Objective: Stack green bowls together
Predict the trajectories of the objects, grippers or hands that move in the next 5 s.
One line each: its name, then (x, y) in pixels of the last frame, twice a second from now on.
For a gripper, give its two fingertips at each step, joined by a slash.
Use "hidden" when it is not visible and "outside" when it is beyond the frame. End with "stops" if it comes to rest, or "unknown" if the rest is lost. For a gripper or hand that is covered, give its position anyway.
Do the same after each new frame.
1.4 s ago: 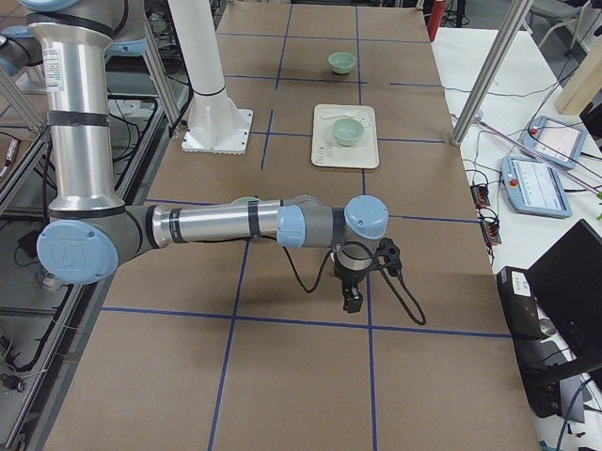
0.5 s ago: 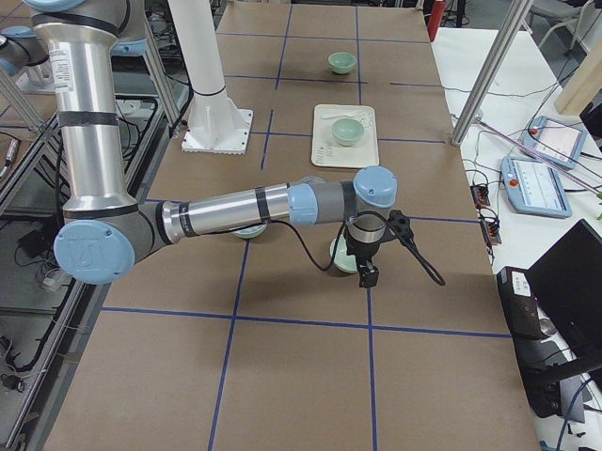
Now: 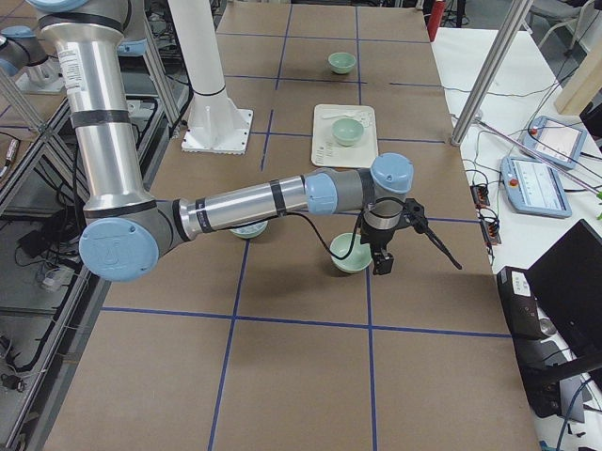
green bowl: (341, 63) (341, 63) (341, 63) (341, 63) (343, 63) (345, 66) (350, 88) (353, 112) (351, 120) (349, 124) (348, 129)
robot's left gripper: outside (358, 10)/(355, 17) (352, 33)/(352, 41) (345, 49)/(345, 57) (342, 58)/(342, 60) (346, 58)/(346, 58) (361, 67)/(361, 68) (352, 103)/(352, 104) (348, 115)/(348, 115) stops
robot's right gripper: (364, 244)/(377, 272) (366, 236)/(378, 263) (366, 235)/(378, 262) stops

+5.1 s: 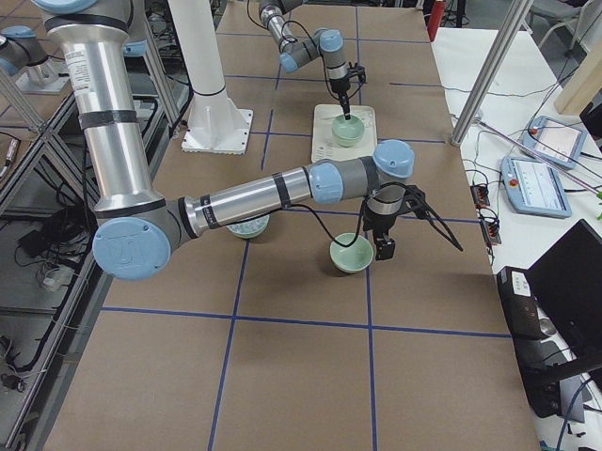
green bowl: (351, 254) (351, 254) (351, 254) (351, 254) (351, 254) (351, 254) (355, 236) (363, 204) (365, 173) (354, 144) (345, 121)
robot's left gripper: (347, 114)/(348, 118) (360, 79)/(360, 89) (370, 19)/(365, 29) outside outside outside stops
robot's right gripper: (367, 230)/(379, 257) (366, 227)/(377, 254) (359, 229)/(368, 256) (353, 231)/(359, 257) (352, 240)/(358, 266) (350, 253)/(356, 275) (349, 264)/(352, 273) (360, 237)/(361, 238) (366, 179)/(366, 180) (352, 132)/(352, 133) (344, 131)/(344, 132)

